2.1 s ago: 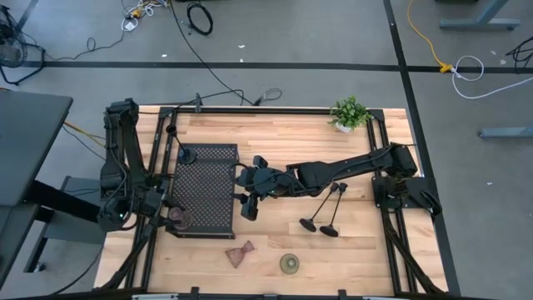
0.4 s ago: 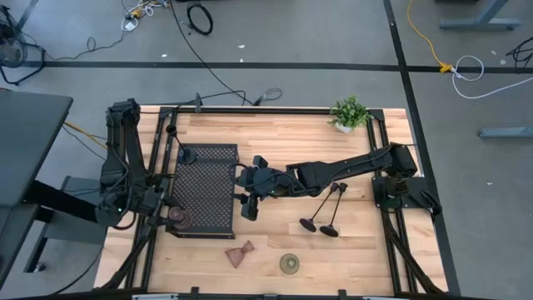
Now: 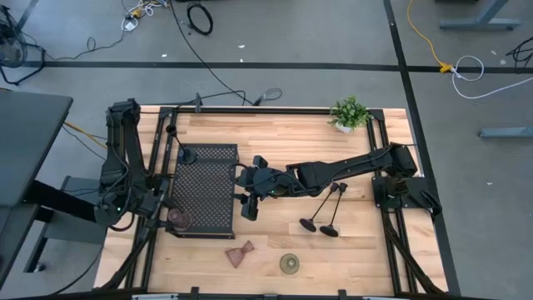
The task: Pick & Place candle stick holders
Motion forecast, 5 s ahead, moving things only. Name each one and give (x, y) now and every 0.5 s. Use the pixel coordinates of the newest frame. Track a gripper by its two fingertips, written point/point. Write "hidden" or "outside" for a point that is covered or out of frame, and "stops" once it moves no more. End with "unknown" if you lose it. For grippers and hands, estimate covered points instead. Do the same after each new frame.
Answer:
left gripper: (181, 209)/(176, 225) (183, 208)/(178, 224) (182, 208)/(177, 223) (184, 207)/(178, 225) (182, 200)/(176, 221) (184, 185)/(180, 206) (197, 170)/(194, 188) (207, 170)/(205, 187) stops
right gripper: (235, 179)/(232, 196) (235, 179)/(232, 196) (235, 179)/(232, 196) (235, 179)/(232, 196) (235, 179)/(232, 196) (235, 179)/(232, 197) (235, 179)/(232, 197) (257, 182)/(253, 200) (303, 200)/(308, 216) (313, 206)/(328, 212) (315, 204)/(330, 209)

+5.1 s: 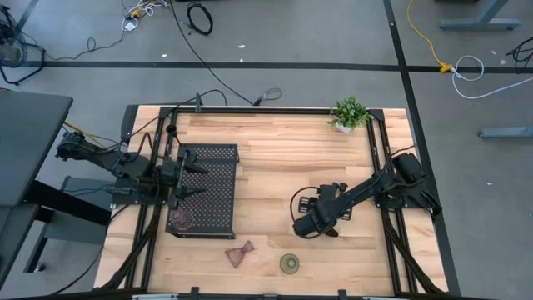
black candlestick holder: (319, 209) (318, 206) (316, 203) (307, 191) (282, 184) (253, 187) (225, 192) (217, 190) (214, 186) (211, 182) (201, 181)
black candlestick holder: (335, 212) (350, 209) (365, 206) (367, 204) (357, 202) (346, 199) (337, 196) (343, 197) (354, 200) (365, 203) (368, 204)
left gripper: (209, 172)/(207, 189) (209, 172)/(207, 190) (209, 172)/(207, 190) (209, 172)/(207, 190) (209, 172)/(207, 190) (208, 172)/(205, 190) (207, 172)/(204, 189) (206, 171)/(202, 188) (204, 170)/(201, 187) (203, 168)/(199, 186) (201, 168)/(197, 185)
right gripper: (315, 203)/(330, 208) (314, 202)/(325, 206) (313, 202)/(320, 203) (305, 191)/(309, 193) (278, 179)/(278, 183) (247, 181)/(246, 185) (220, 188)/(219, 192) (212, 186)/(211, 190) (209, 182)/(208, 186) (206, 178)/(205, 182) (197, 177)/(196, 181)

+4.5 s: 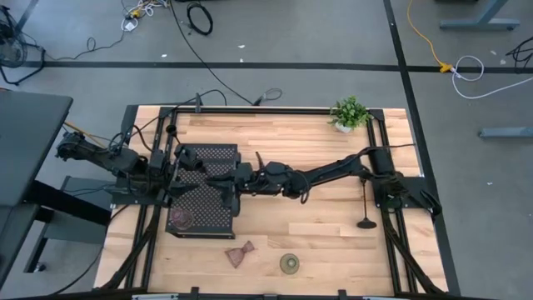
black candlestick holder: (211, 182) (201, 181) (192, 179) (186, 177) (187, 172) (189, 164) (190, 157) (191, 152) (194, 151) (198, 150) (201, 148)
left gripper: (203, 168)/(199, 186) (201, 168)/(197, 185) (198, 168)/(195, 183) (195, 171)/(193, 180) (200, 168)/(200, 173) (200, 158)/(202, 162) (196, 147)/(199, 150) (195, 140)/(197, 144) (197, 139)/(199, 142) (200, 137)/(203, 140) (204, 136)/(206, 139)
right gripper: (206, 178)/(205, 182) (197, 177)/(196, 181) (188, 175)/(188, 179) (182, 174)/(182, 178) (195, 171)/(194, 182) (203, 166)/(201, 181) (204, 162)/(200, 177) stops

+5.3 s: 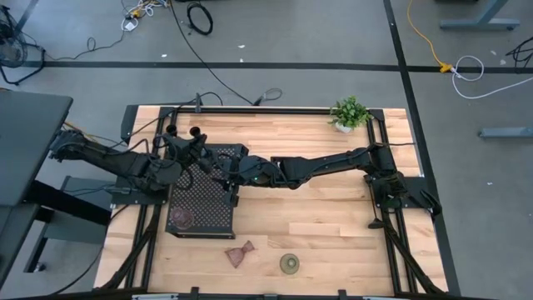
left gripper: (205, 135)/(207, 138) (205, 135)/(208, 138) (206, 136)/(208, 139) (206, 136)/(208, 139) (206, 136)/(208, 139) (205, 135)/(212, 142) (202, 135)/(212, 145) (200, 137)/(210, 147) (197, 139)/(206, 148) (195, 139)/(204, 147) (197, 134)/(207, 141)

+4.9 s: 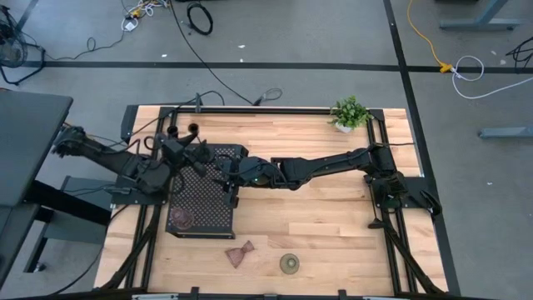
left gripper: (197, 134)/(207, 141) (200, 133)/(209, 140) (201, 132)/(210, 139) (202, 131)/(210, 138) (201, 129)/(209, 136) (201, 127)/(209, 134) (200, 125)/(208, 133) (199, 124)/(208, 131) (198, 122)/(207, 130) (194, 126)/(203, 134) (189, 146)/(195, 157)
right gripper: (210, 163)/(207, 178) (210, 163)/(207, 179) (210, 163)/(207, 179) (210, 163)/(207, 179) (210, 163)/(207, 179) (210, 163)/(207, 179) (210, 163)/(207, 179) (210, 163)/(207, 179) (210, 163)/(207, 179) (216, 167)/(214, 183) (248, 187)/(251, 200)

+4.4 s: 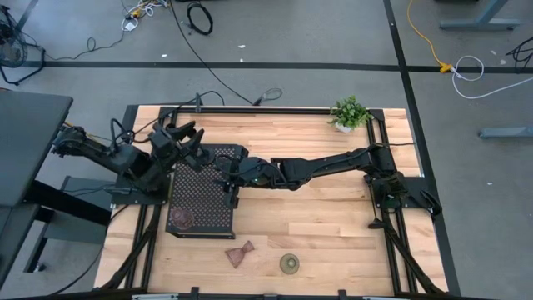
black candlestick holder: (372, 204) (372, 204) (372, 204) (372, 204) (372, 204) (372, 204) (372, 204) (369, 202) (364, 200) (352, 199) (338, 196)
left gripper: (195, 122)/(204, 129) (190, 142)/(197, 152) (185, 163)/(190, 175) (180, 183)/(182, 198) (182, 187)/(183, 202) stops
right gripper: (210, 163)/(207, 179) (242, 183)/(243, 197) (273, 202)/(280, 215) (305, 222)/(317, 232) (331, 211)/(346, 218) (358, 200)/(374, 204) (364, 200)/(377, 201) (364, 200)/(373, 200) (362, 199)/(367, 199) (349, 197)/(354, 197) (336, 194)/(341, 195)

